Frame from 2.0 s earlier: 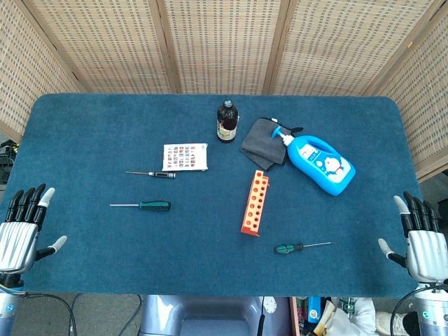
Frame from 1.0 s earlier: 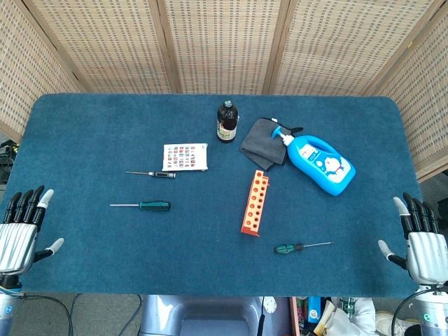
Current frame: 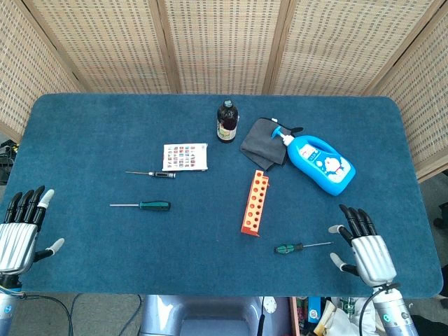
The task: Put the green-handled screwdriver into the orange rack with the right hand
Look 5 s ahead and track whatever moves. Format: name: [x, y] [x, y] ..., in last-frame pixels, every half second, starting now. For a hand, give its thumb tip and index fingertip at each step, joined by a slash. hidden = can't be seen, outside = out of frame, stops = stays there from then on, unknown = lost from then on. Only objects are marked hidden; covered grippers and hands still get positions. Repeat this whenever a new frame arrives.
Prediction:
green-handled screwdriver: [295, 248] [295, 248] [295, 248] [295, 248] [295, 248] [296, 248] [296, 251] [298, 246] [299, 233] [305, 215] [301, 197]
right robot hand: [332, 254]/[330, 230] [308, 259]/[304, 237] [294, 259]/[289, 239] [287, 260]/[283, 242] [285, 259]/[282, 242] [284, 258]/[282, 242] [282, 258]/[281, 246] [284, 252]/[285, 241] [290, 239]/[294, 228] [302, 218]/[309, 206] [302, 196]/[311, 185]

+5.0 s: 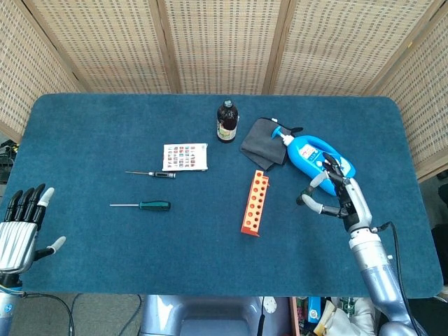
green-handled screwdriver: [302, 198] [283, 185] [271, 182] [263, 179] [261, 179] [262, 178] [262, 180] [262, 181] [262, 183] [262, 189] [261, 194]
right robot hand: [303, 197]/[312, 186] [287, 182]/[294, 170] [273, 178]/[281, 167] [264, 175]/[271, 165] [262, 174]/[269, 163] [262, 174]/[269, 164] [262, 175]/[270, 165] [263, 177]/[270, 166] [265, 179]/[272, 168] [266, 186]/[273, 176] [266, 191]/[272, 181]

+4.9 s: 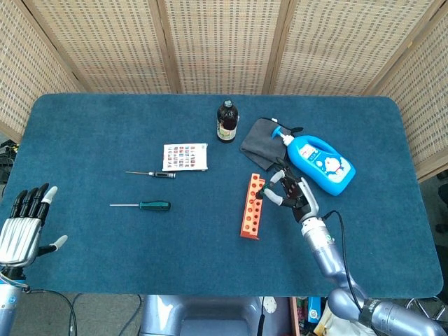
green-handled screwdriver: [261, 193] [260, 198] [257, 203] [257, 204] [258, 204] [257, 205] [254, 205] [253, 206] stops
right robot hand: [266, 190]/[272, 181] [265, 196]/[271, 186] [262, 202]/[267, 192] [261, 204]/[264, 192] [261, 205]/[263, 191] [260, 206]/[261, 190] [250, 211]/[250, 191] [246, 213]/[245, 191] [247, 213]/[246, 192] [259, 207]/[260, 186] [294, 212]/[295, 187]

